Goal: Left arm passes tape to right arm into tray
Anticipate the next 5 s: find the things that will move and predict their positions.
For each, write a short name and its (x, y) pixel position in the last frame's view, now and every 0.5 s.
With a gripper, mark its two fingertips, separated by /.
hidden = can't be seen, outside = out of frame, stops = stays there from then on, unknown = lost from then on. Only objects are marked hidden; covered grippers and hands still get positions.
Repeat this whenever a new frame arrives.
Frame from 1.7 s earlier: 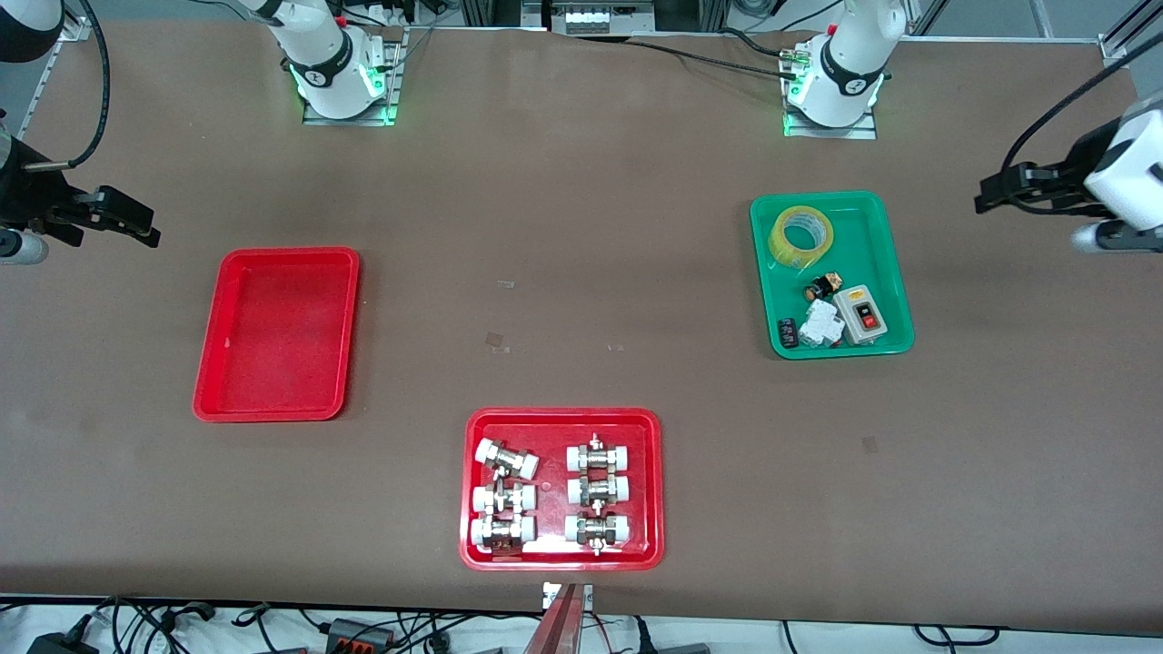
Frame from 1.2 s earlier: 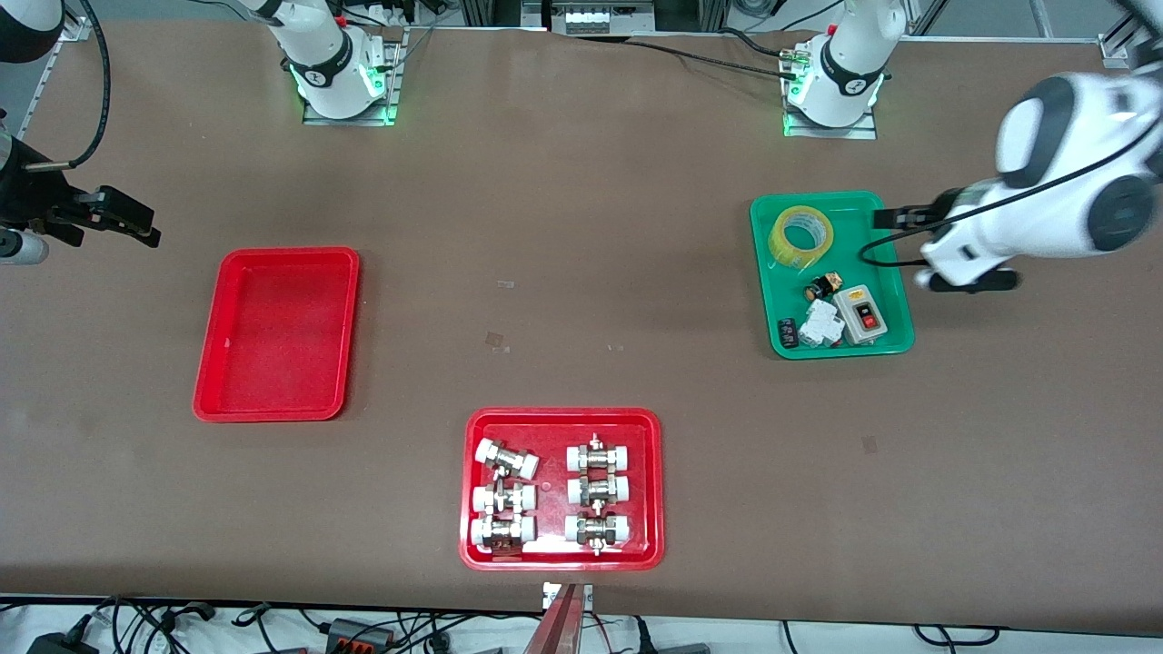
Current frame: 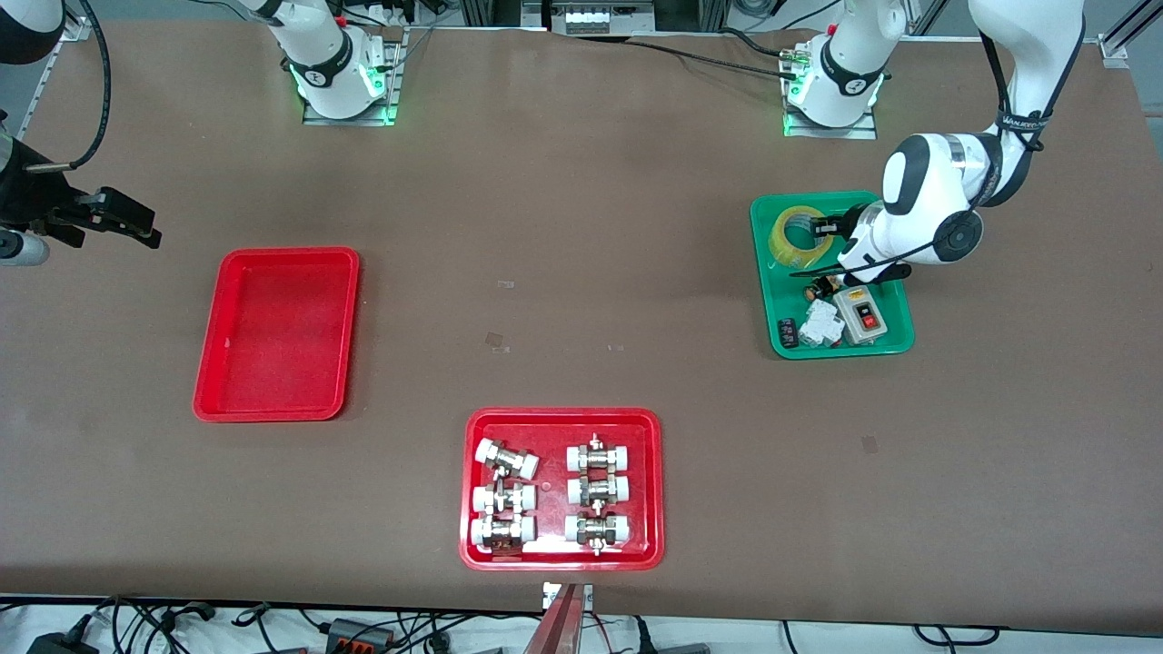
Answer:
yellow tape roll: (801, 236) (805, 245) (809, 254) (720, 226) (598, 217) (514, 226) (495, 233) stops
robot's left gripper: (812, 224)/(832, 220) (816, 226)/(825, 225) (830, 243)/(840, 242) (774, 228)/(785, 229) (622, 183)/(634, 184) (529, 218)/(540, 217) stops
robot's right gripper: (83, 241)/(154, 242) (86, 246)/(157, 247) (90, 244)/(159, 245) (111, 247)/(177, 246) (247, 247)/(307, 230) (385, 221)/(429, 191) (418, 222)/(455, 186) (422, 235)/(458, 201) (441, 237)/(479, 201) (449, 248)/(487, 213) (450, 247)/(488, 210)

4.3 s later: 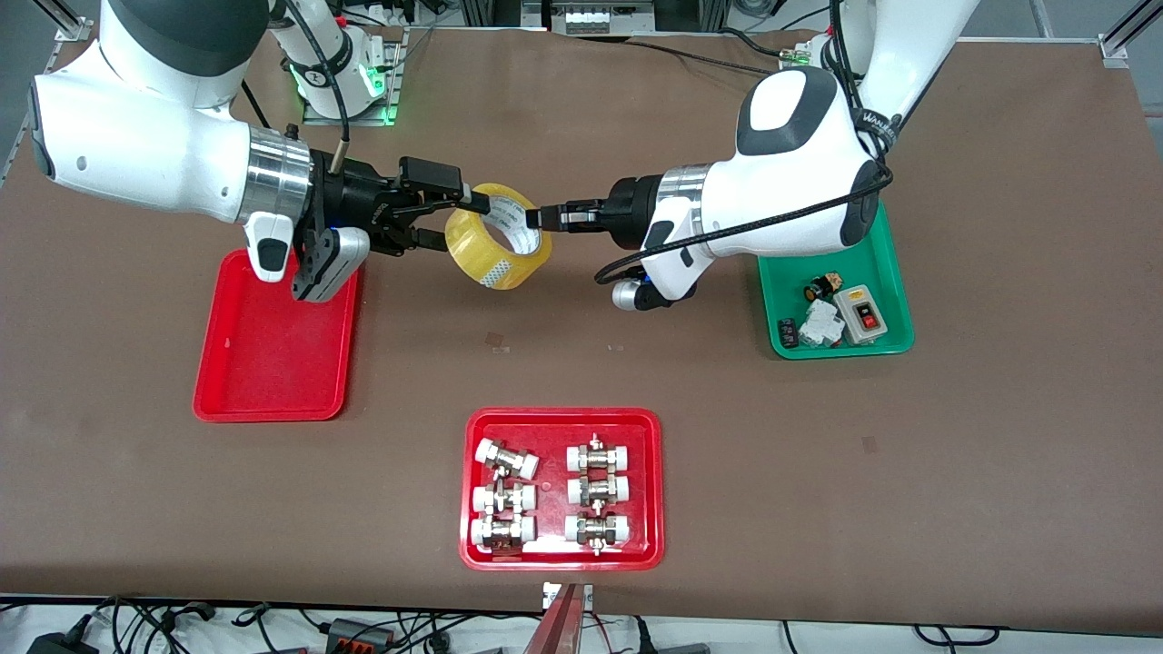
yellow tape roll: (498, 236) (498, 236) (498, 236) (498, 236) (498, 236) (489, 252) (473, 273) (350, 329) (298, 324) (286, 317) (288, 320)
robot's left gripper: (526, 219)/(537, 218) (526, 219)/(537, 218) (526, 219)/(537, 218) (526, 219)/(537, 218) (527, 219)/(538, 219) (526, 223)/(552, 221) (667, 283)/(709, 270) (767, 277)/(824, 281) (859, 246)/(923, 260) (896, 214)/(965, 232) (905, 199)/(977, 215)
robot's right gripper: (449, 243)/(487, 208) (450, 247)/(488, 210) (455, 247)/(490, 212) (469, 246)/(492, 222) (470, 246)/(492, 224) (475, 244)/(497, 222) (449, 281)/(471, 265) (320, 335)/(332, 333) (275, 328)/(282, 329) (264, 320)/(270, 320) (269, 321)/(276, 320)

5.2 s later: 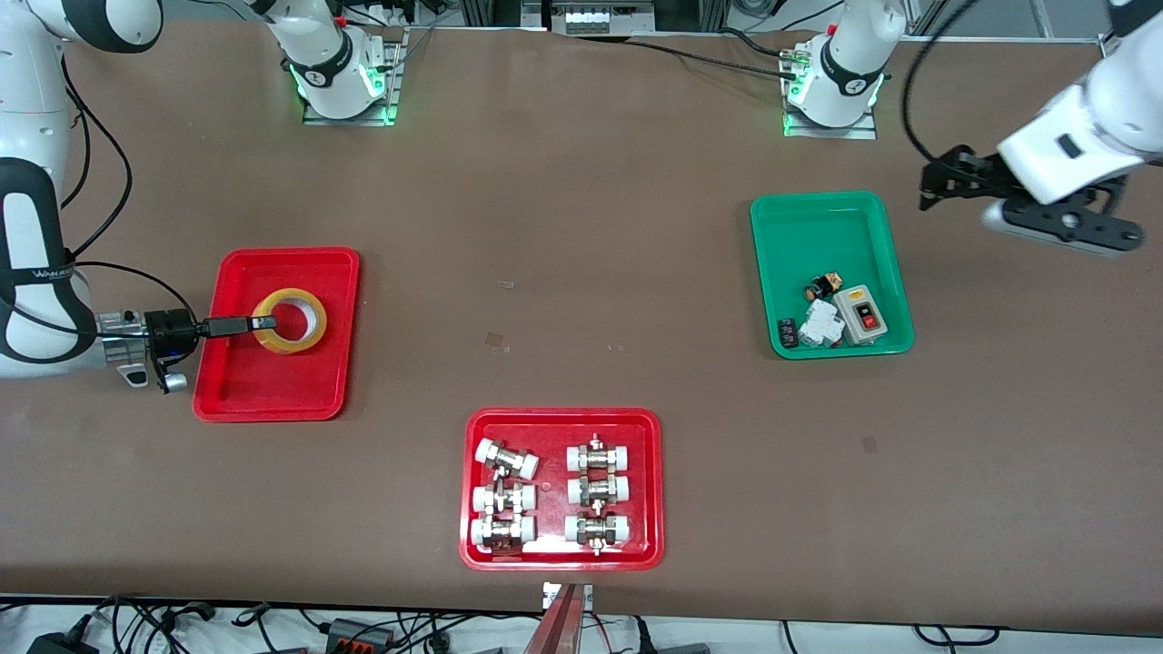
robot's left gripper: (926, 205)/(998, 222) (955, 226)/(1032, 241) (968, 235)/(1044, 242) (970, 236)/(1046, 241) (962, 233)/(1037, 236) stops
robot's right gripper: (267, 321)/(275, 320) (253, 328)/(273, 322) (154, 344)/(200, 335) (99, 316)/(164, 313) (71, 296)/(140, 301) (43, 290)/(117, 295) (45, 292)/(119, 297) (55, 285)/(128, 290) (84, 256)/(152, 261) stops

